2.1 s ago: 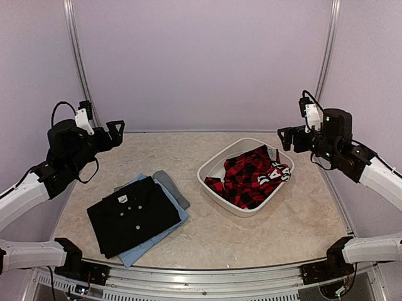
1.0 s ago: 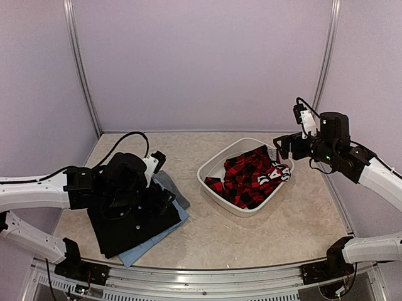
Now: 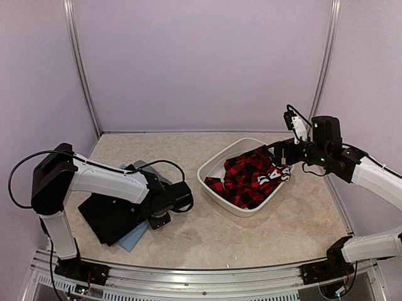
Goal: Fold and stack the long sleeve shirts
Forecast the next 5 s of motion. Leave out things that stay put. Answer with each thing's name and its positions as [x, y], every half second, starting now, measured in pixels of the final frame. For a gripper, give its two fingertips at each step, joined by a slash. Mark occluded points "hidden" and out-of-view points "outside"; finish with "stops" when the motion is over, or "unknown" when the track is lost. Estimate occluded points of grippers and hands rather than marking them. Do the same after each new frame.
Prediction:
folded black shirt: [121, 205] [108, 195] [105, 189] [101, 184] stops
folded light blue shirt: [129, 207] [116, 195] [110, 189] [106, 184] stops
folded grey shirt: [135, 191] [120, 183] [114, 180] [109, 177] stops
white plastic basin: [246, 177] [246, 177] [246, 177] [246, 177] [246, 177] [255, 175] [275, 168] [275, 168] [273, 166] [267, 155] [264, 140]
red and black plaid shirt: [249, 178] [249, 178] [249, 178] [249, 178] [250, 178] [259, 178] [279, 170] [279, 169] [277, 167] [270, 156] [264, 141]
robot's left gripper: [147, 201]/[157, 220] [124, 176]/[135, 193] [126, 164]/[141, 179] [140, 133]/[164, 144] [156, 147]/[180, 156] [172, 160]/[195, 168] [196, 157]/[216, 164] [192, 169]/[213, 177] [195, 164]/[216, 172] [189, 163]/[211, 171] [182, 162]/[204, 169]
robot's right gripper: [265, 149]/[286, 143] [260, 154]/[280, 148] [258, 157]/[278, 151] [249, 168]/[267, 161] [242, 191]/[259, 179] [260, 194]/[279, 181] [276, 166]/[299, 159] [284, 183]/[307, 184] [272, 188]/[294, 192] [254, 170]/[272, 178] [245, 149]/[260, 157]

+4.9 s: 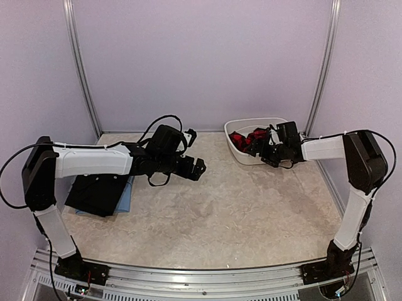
red and black plaid shirt: [264, 141] [263, 139] [263, 139] [263, 139] [265, 133] [266, 126] [235, 205] [233, 213] [235, 213] [236, 213] [233, 211]
robot's left gripper: [183, 161]/[205, 169] [180, 161]/[202, 169] [179, 161]/[202, 169] [179, 162]/[201, 169] [172, 153]/[196, 160] [150, 130]/[176, 132] [153, 139]/[178, 146] [193, 214]/[201, 234] [197, 218]/[200, 223] [200, 210]/[200, 211] [192, 180]/[192, 180]
robot's right gripper: [246, 150]/[261, 159] [251, 152]/[268, 157] [267, 128]/[287, 128] [278, 146]/[288, 144] [283, 110]/[283, 110] [266, 67]/[266, 67] [262, 137]/[279, 132] [254, 166]/[269, 161] [252, 179]/[265, 174] [248, 216]/[259, 208] [256, 217]/[257, 217]

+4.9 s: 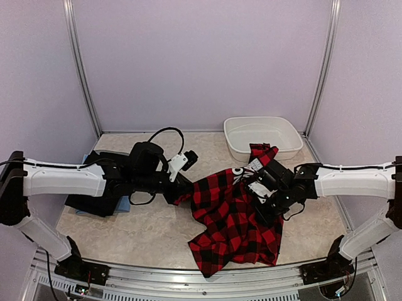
red and black plaid shirt: [234, 211] [226, 206] [209, 197] [205, 200] [205, 201] [205, 203] [206, 204] [213, 202] stops
robot's left gripper: [194, 187]/[194, 187] [179, 164]/[179, 164] [163, 142]/[163, 142] [150, 148]/[150, 148] [151, 153]/[151, 153] [149, 160]/[149, 160] [146, 167]/[148, 168] [137, 168]/[160, 172] [132, 159]/[157, 165] [142, 175]/[159, 178] [148, 208]/[161, 209]
robot's right gripper: [256, 220]/[256, 220] [263, 196]/[263, 196] [251, 215]/[266, 207] [255, 226]/[268, 221] [258, 232]/[271, 228] [265, 227]/[266, 227] [268, 213]/[268, 213] [279, 189]/[279, 189] [278, 183]/[279, 183] [275, 183]/[276, 183] [271, 182]/[271, 182]

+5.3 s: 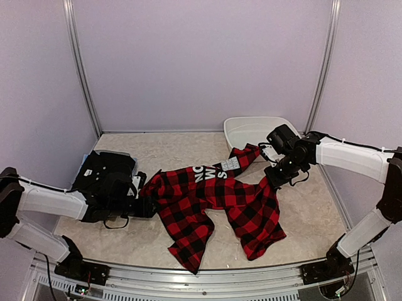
red and black plaid shirt: [214, 201] [213, 194] [212, 187] [206, 163] [199, 151] [198, 150] [198, 132] [183, 116] [177, 124] [192, 151] [185, 159]
robot's left gripper: [148, 205]/[160, 206] [160, 201]/[166, 202] [160, 172]/[160, 172] [134, 104]/[134, 104] [132, 95]/[133, 95] [78, 84]/[78, 84] [114, 66]/[115, 65] [62, 35]/[62, 35] [66, 35]/[66, 35] [108, 61]/[109, 61] [79, 95]/[79, 95]
robot's right gripper: [271, 182]/[271, 182] [271, 182]/[271, 182] [278, 169]/[278, 169] [284, 121]/[285, 121] [286, 104]/[287, 104] [327, 88]/[327, 88] [299, 92]/[300, 91] [304, 67]/[304, 67] [311, 68]/[312, 68] [303, 98]/[303, 98] [313, 111]/[314, 111]

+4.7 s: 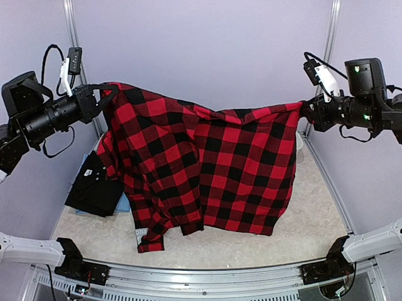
red and black plaid shirt: [197, 162] [178, 158] [197, 171] [207, 175] [211, 174] [214, 179] [215, 182] [215, 182] [215, 182] [215, 183] [215, 187]
robot's left gripper: [116, 86]/[116, 86] [79, 97]/[79, 97] [121, 101]/[121, 101] [149, 128]/[150, 128] [154, 127]/[154, 127] [147, 128]/[158, 124] [138, 132]/[158, 128] [142, 190]/[162, 188] [160, 214]/[177, 218] [166, 225]/[174, 228] [180, 235]/[180, 235]
robot's right gripper: [302, 108]/[303, 107] [311, 114]/[312, 114] [289, 112]/[289, 112] [272, 129]/[273, 129] [272, 126]/[272, 126] [275, 127]/[284, 123] [274, 136]/[290, 129] [259, 193]/[275, 187] [253, 212]/[266, 208] [250, 214]/[263, 210] [252, 219]/[265, 215]

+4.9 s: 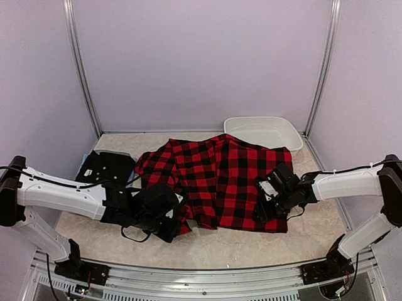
red and black plaid shirt: [215, 184] [213, 206] [212, 209] [212, 213] [211, 216] [211, 216] [211, 216] [211, 216] [210, 212] stops
robot's left gripper: [179, 232]/[179, 232] [161, 268]/[161, 268] [167, 272]/[168, 273] [164, 268]/[171, 277] [178, 241]/[194, 264] [192, 252]/[199, 273] [194, 259]/[196, 266] [197, 249]/[197, 249] [168, 155]/[168, 155] [157, 132]/[158, 132] [167, 140]/[167, 140]
robot's right gripper: [252, 218]/[265, 215] [252, 208]/[266, 203] [254, 208]/[268, 203] [257, 204]/[271, 199] [261, 196]/[276, 192] [263, 193]/[277, 190] [263, 195]/[277, 192] [265, 196]/[279, 193] [276, 166]/[291, 166] [273, 159]/[283, 158] [271, 160]/[282, 159]

